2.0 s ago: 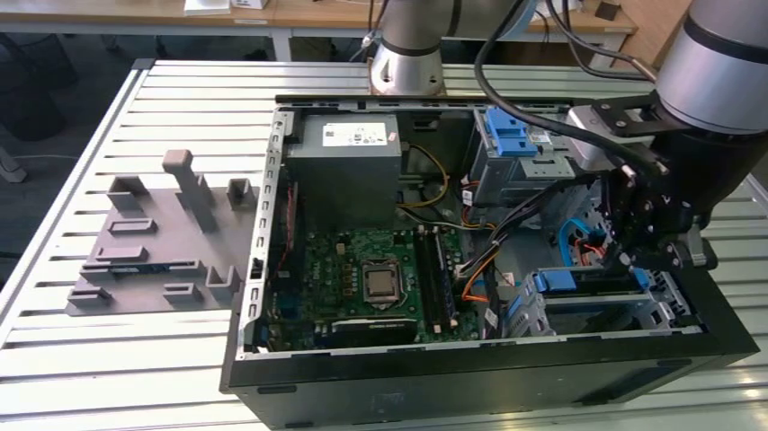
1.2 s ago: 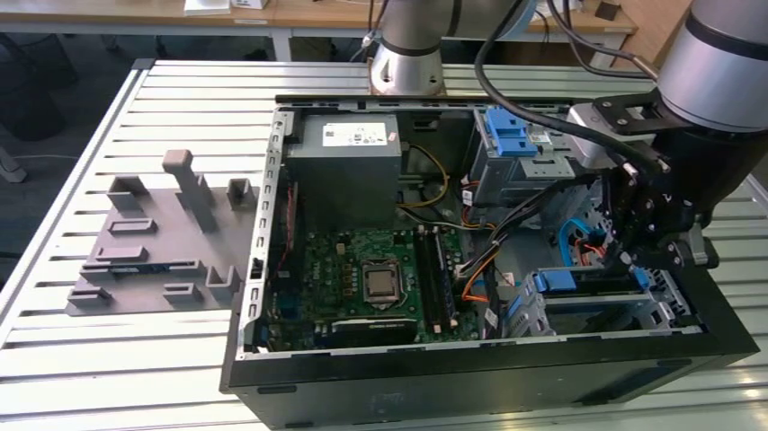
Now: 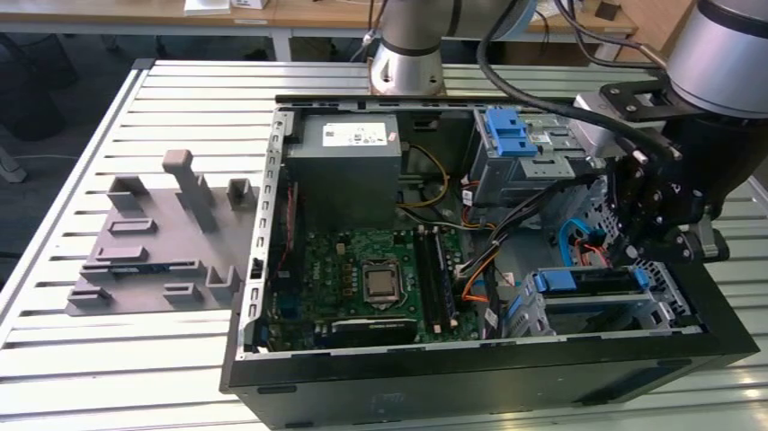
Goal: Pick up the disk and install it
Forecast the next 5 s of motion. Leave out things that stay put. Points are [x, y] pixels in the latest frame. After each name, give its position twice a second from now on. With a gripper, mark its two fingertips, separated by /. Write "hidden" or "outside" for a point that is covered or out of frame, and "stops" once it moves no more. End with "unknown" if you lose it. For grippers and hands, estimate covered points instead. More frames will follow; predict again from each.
gripper: [623, 259]/[623, 259] [626, 255]/[627, 255] [629, 250]/[629, 250] [623, 248]/[624, 248] [616, 247]/[616, 248] [615, 245]/[615, 245] [611, 243]/[612, 244] [609, 242]/[609, 243] [606, 239]/[606, 239] [600, 229]/[604, 235] [594, 226]/[601, 239]

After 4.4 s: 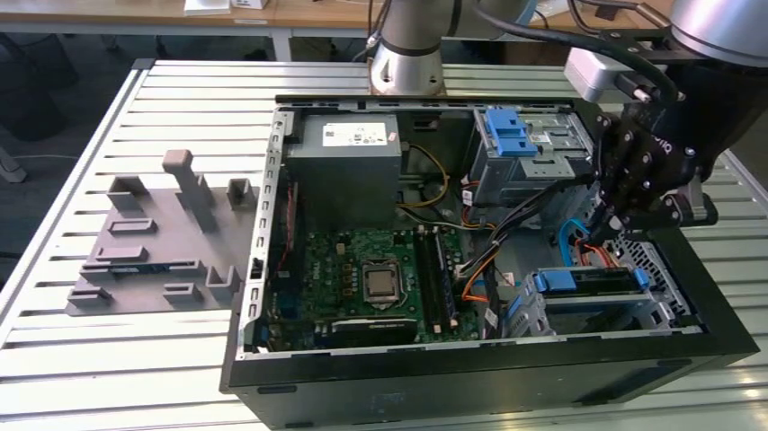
gripper: [600, 230]/[604, 236] [595, 226]/[602, 238] [591, 227]/[598, 240] [588, 227]/[594, 239] [584, 224]/[587, 230] [581, 220]/[584, 225] [582, 223]/[585, 228] [583, 228]/[585, 233] [583, 232]/[585, 237] [585, 239]/[588, 245] [587, 244]/[590, 249]

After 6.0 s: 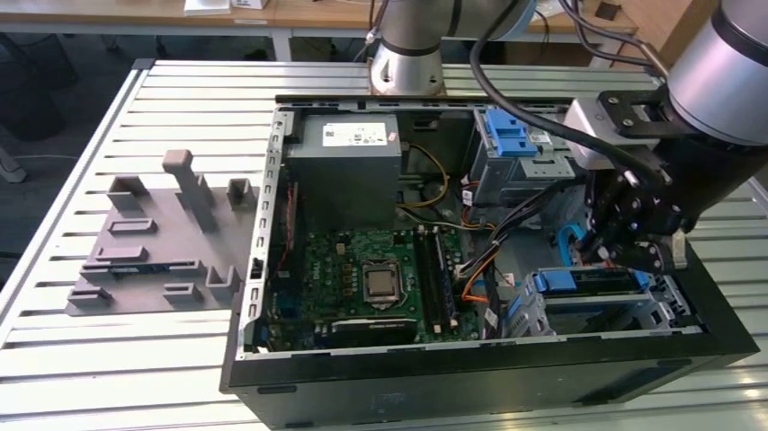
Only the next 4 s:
gripper: [590, 251]/[592, 257] [591, 254]/[593, 260] [592, 258]/[594, 264] [592, 260]/[595, 266] [593, 262]/[595, 268] stops

